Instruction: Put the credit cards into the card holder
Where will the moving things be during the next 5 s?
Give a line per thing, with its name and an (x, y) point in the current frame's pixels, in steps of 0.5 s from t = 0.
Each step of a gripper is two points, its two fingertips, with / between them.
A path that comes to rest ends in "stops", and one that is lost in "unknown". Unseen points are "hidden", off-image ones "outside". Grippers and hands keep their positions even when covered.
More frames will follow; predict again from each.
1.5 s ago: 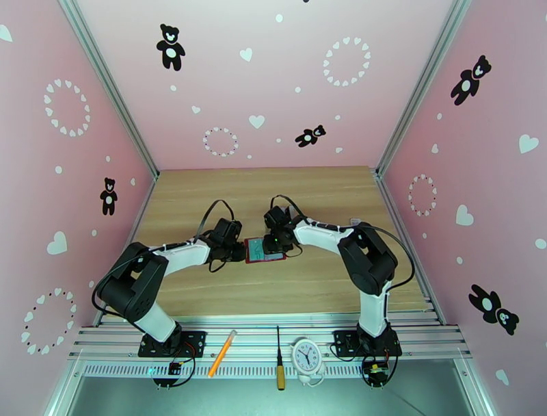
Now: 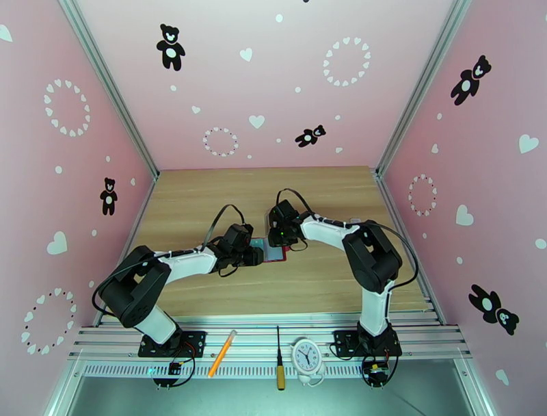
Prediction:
right gripper: (271, 245)/(271, 241) (269, 246)/(269, 242) (268, 247)/(268, 242) (268, 246)/(268, 242) (268, 244)/(268, 240) (264, 247)/(264, 243) (263, 247)/(263, 243) (262, 245)/(262, 241) (260, 241)/(260, 237) (262, 241)/(262, 237) (266, 243)/(266, 239)

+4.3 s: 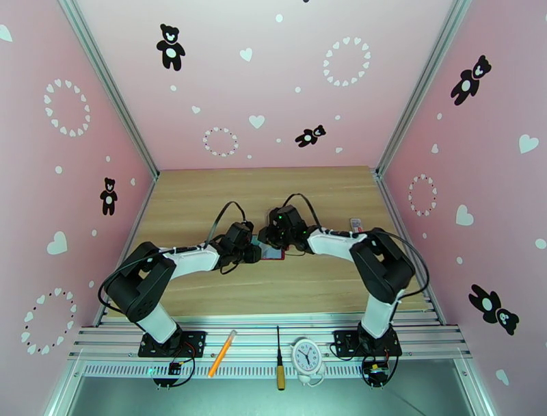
left gripper: (259, 254)/(259, 251) (257, 254)/(257, 251) (257, 254)/(257, 251) (259, 253)/(259, 250) (260, 252)/(260, 249) (255, 251)/(255, 247) (247, 250)/(247, 247) (249, 246)/(249, 243) (256, 231)/(256, 227) (261, 228)/(261, 224) (266, 225)/(266, 221)
right gripper: (259, 239)/(259, 235) (268, 243)/(268, 240) (264, 242)/(264, 239) (261, 240)/(261, 237) (258, 238)/(258, 235) (255, 238)/(255, 235) (252, 240)/(252, 237) (252, 239)/(252, 236) (259, 226)/(259, 223) (268, 223)/(266, 219) (276, 221)/(274, 215)

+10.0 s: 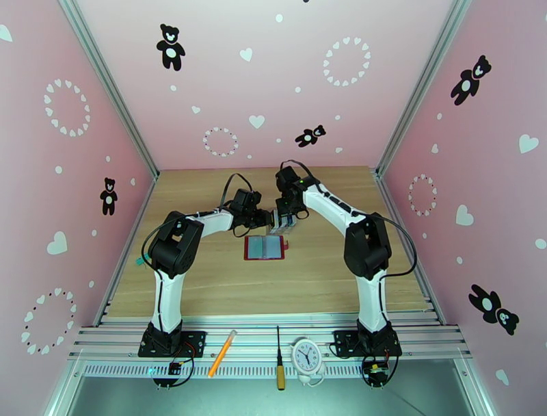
black credit card: (279, 217) (279, 217) (280, 217) (280, 217) (284, 215) (287, 212) (285, 218) (277, 232) (273, 238) (269, 241) (268, 242)
left gripper: (270, 223)/(270, 218) (270, 223)/(270, 218) (270, 223)/(270, 218) (270, 223)/(270, 218) (270, 223)/(270, 218) (270, 223)/(270, 218) (267, 225)/(267, 221) (262, 228)/(262, 225) (258, 235)/(258, 232) (254, 243)/(254, 240) (252, 247)/(252, 244)
right gripper: (283, 216)/(278, 213) (285, 217)/(279, 214) (283, 217)/(279, 215) (282, 218)/(279, 216) (285, 216)/(283, 214) (288, 213)/(286, 210) (287, 219)/(286, 216) (281, 232)/(281, 229) (277, 238)/(277, 234) (274, 241)/(274, 237) (272, 242)/(272, 239)

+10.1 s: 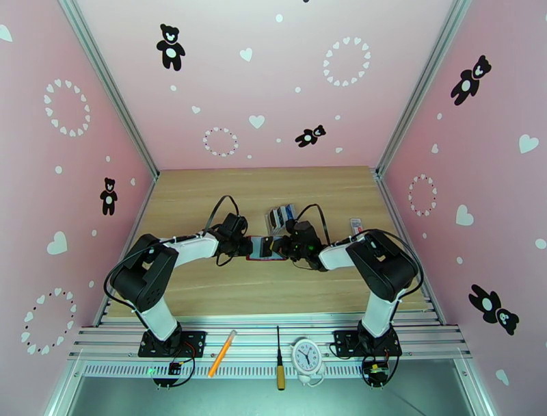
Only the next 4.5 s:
right gripper: (271, 248)/(271, 245) (270, 248)/(270, 245) (272, 250)/(272, 245) (271, 251)/(271, 246) (269, 250)/(269, 246) (267, 249)/(266, 245) (262, 248)/(262, 245) (261, 249)/(261, 245) stops

